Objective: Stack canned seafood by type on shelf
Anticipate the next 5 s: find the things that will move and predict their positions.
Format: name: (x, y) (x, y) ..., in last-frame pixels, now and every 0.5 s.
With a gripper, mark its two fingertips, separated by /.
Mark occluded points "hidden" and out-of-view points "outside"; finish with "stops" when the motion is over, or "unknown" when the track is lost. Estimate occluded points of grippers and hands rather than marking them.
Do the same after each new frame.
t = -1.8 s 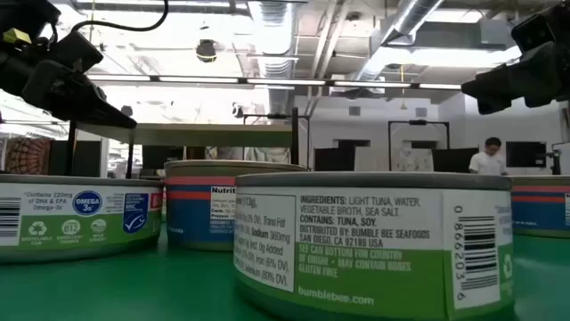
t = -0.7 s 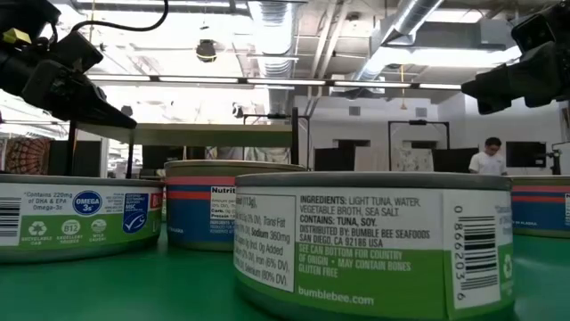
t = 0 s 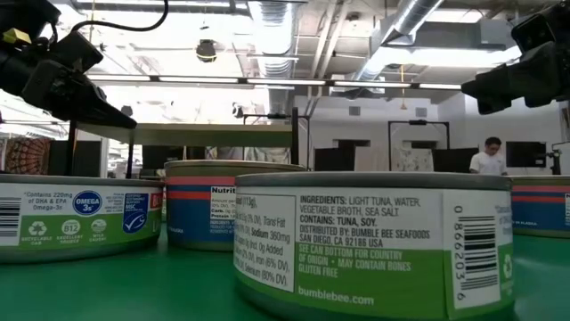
robot's left gripper: (132, 130)/(132, 130) (133, 130)/(132, 130) (153, 49)/(153, 49) (150, 24)/(150, 23) (150, 28)/(150, 27) (150, 29)/(150, 29) (171, 16)/(171, 15) (216, 48)/(221, 35) (228, 60)/(234, 46) (228, 56)/(233, 41) (228, 54)/(233, 37)
robot's right gripper: (472, 88)/(459, 94) (472, 88)/(459, 94) (472, 87)/(459, 94) (469, 80)/(457, 87) outside (442, 29)/(438, 45) (415, 71)/(420, 80) (423, 141)/(429, 149) (426, 187)/(430, 190) (432, 200)/(432, 200) (445, 189)/(449, 191)

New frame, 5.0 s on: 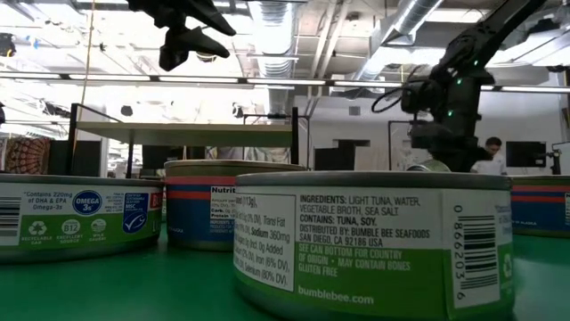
green tuna can: (429, 182) (429, 182) (429, 182) (414, 160) (399, 138) (366, 87) (327, 22) (317, 10) (303, 9) (254, 45) (253, 83)
robot's left gripper: (228, 54)/(233, 37) (227, 63)/(235, 48) (226, 65)/(236, 44) (211, 52)/(221, 33) (208, 39)/(216, 18) (248, 10)/outside (297, 1)/outside (313, 1)/outside (300, 4)/outside (243, 42)/(246, 40) (247, 77)/(250, 84)
robot's right gripper: (445, 189)/(449, 191) (417, 130)/(427, 140) (419, 151)/(439, 153) (420, 181)/(439, 178) (427, 173)/(431, 171) (361, 50)/(360, 57) (337, 5)/(336, 16) outside outside outside/(348, 5) (340, 6)/(352, 25)

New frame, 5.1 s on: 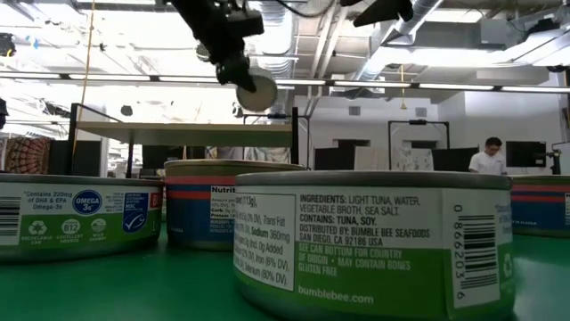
green tuna can: (256, 90) (248, 118) stops
robot's left gripper: (251, 84)/(253, 91) (247, 101)/(248, 110) (243, 64)/(251, 56) (244, 44)/(255, 18) (248, 10)/outside (231, 17)/outside (227, 15)/outside (228, 19)/outside (305, 65)/(318, 50) (292, 117)/(309, 114) (254, 96)/(265, 88)
robot's right gripper: (341, 5)/(353, 24) (343, 11)/(356, 30) (370, 67)/(382, 84) (440, 144)/(452, 155) (502, 172)/(510, 174) (561, 174)/(560, 172) (420, 186)/(427, 192) (394, 156)/(402, 163) (393, 172)/(407, 183) (357, 136)/(362, 154) (324, 158)/(331, 173)

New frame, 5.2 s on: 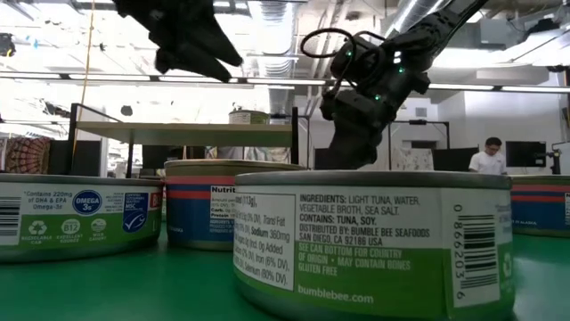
blue and pink salmon can: hidden hidden (337, 184) (331, 184) (327, 184) (330, 179) (342, 137) (313, 49) (305, 22) (296, 19) (253, 31)
robot's left gripper: (230, 78)/(239, 65) (217, 62)/(225, 46) (218, 61)/(226, 45) (222, 63)/(232, 44) (223, 39)/(236, 14) (223, 26)/(229, 3) (229, 38)/(234, 11) (279, 33)/(287, 7) (292, 41)/(294, 15) (300, 25)/(302, 9) (246, 34)/(249, 26)
robot's right gripper: (323, 170)/(330, 181) (337, 193)/(339, 195) (360, 189)/(363, 191) (350, 127)/(352, 140) (339, 172)/(342, 175) (322, 173)/(326, 175) (348, 115)/(346, 121) (315, 30)/(314, 46) outside/(306, 9) outside/(305, 6) outside/(327, 10)

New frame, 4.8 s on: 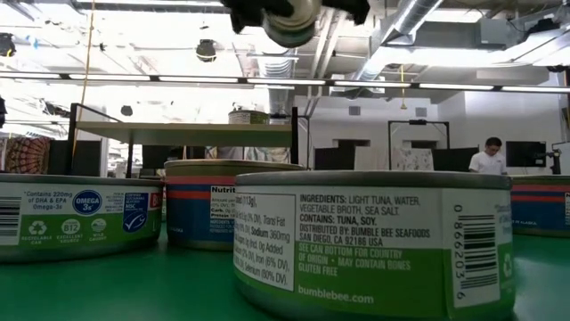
blue and pink salmon can: (291, 18) (196, 52) (177, 101) (170, 107) (162, 113) (156, 115) (150, 116) stops
robot's left gripper: (284, 28)/(286, 15) (189, 56)/(192, 60) (173, 96)/(172, 106) (157, 108)/(155, 119) (168, 97)/(175, 108) (179, 101)/(180, 113) (172, 100)/(176, 111) (189, 60)/(186, 33) (195, 83)/(197, 51) (213, 64)/(223, 38) (212, 65)/(220, 39)
robot's right gripper: outside (325, 2)/(331, 24) (314, 10)/(322, 33) (314, 9)/(321, 32) (314, 11)/(322, 35) (312, 5)/(320, 30) (311, 5)/(320, 29) (316, 22)/(320, 50) (362, 137)/(364, 159) (358, 188)/(362, 197) (374, 208)/(376, 210)

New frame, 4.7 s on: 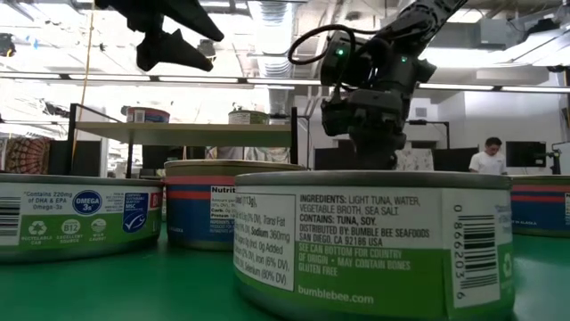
green tuna can: hidden hidden (384, 183) (386, 183) (388, 183) (377, 164) (327, 86) (282, 42) (256, 79) (249, 92) (250, 97)
robot's left gripper: (212, 66)/(221, 40) (212, 65)/(220, 38) (213, 66)/(221, 40) (212, 48)/(220, 26) (189, 35)/(195, 14) (194, 47)/(198, 24) (232, 53)/(234, 31) (221, 33)/(228, 18) (189, 22)/(197, 2) (177, 15)/outside (178, 12)/outside
robot's right gripper: (360, 201)/(363, 207) (377, 199)/(379, 201) (372, 127)/(375, 134) (382, 136)/(391, 150) (378, 180)/(386, 185) (368, 163)/(367, 166) (311, 54)/(306, 64) (279, 31)/(281, 31) (245, 79)/(248, 69) (242, 93)/(246, 84) (242, 96)/(249, 87)

